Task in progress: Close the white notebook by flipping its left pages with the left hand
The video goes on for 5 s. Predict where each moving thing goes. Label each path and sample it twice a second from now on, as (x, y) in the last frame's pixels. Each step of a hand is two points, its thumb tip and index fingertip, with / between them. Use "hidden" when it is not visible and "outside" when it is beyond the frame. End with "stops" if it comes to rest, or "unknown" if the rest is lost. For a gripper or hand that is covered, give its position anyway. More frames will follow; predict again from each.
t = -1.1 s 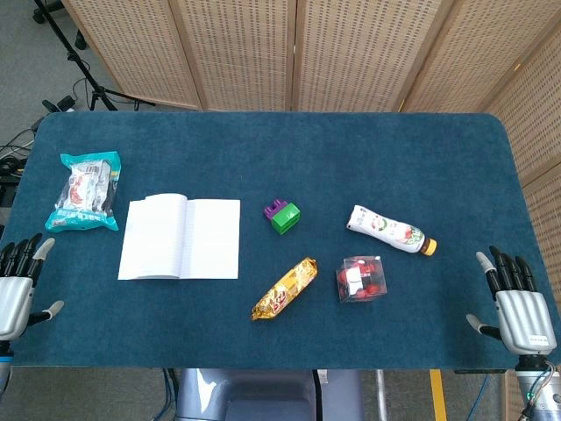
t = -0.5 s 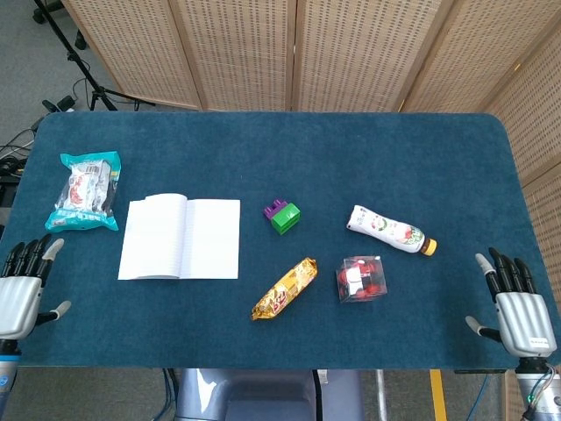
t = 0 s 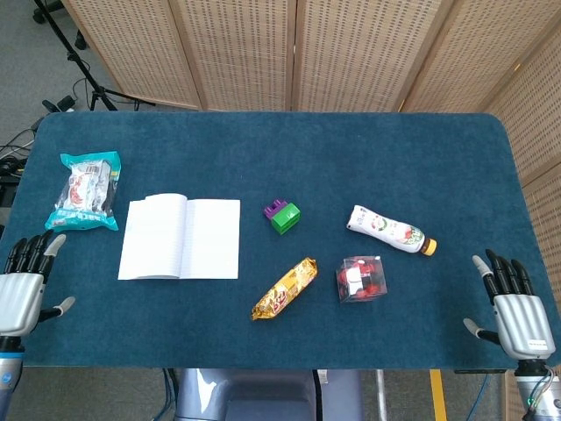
white notebook: (181, 239) (181, 239) (181, 239) (181, 239) (181, 239) (181, 239) (181, 239) (181, 239) (183, 235) (189, 227) (196, 223)
left robot hand: (74, 298)/(64, 235) (89, 295)/(85, 232) (117, 291)/(123, 232) (128, 288)/(140, 232) (143, 287)/(158, 233) (143, 287)/(160, 234) (147, 285)/(162, 232) (147, 282)/(164, 230) (148, 278)/(164, 229) (155, 268)/(170, 225) (163, 260)/(175, 218)
right robot hand: (465, 319)/(474, 256) (463, 320)/(472, 257) (466, 318)/(478, 255) (468, 318)/(482, 254) (470, 318)/(486, 253) (473, 316)/(492, 252) stops

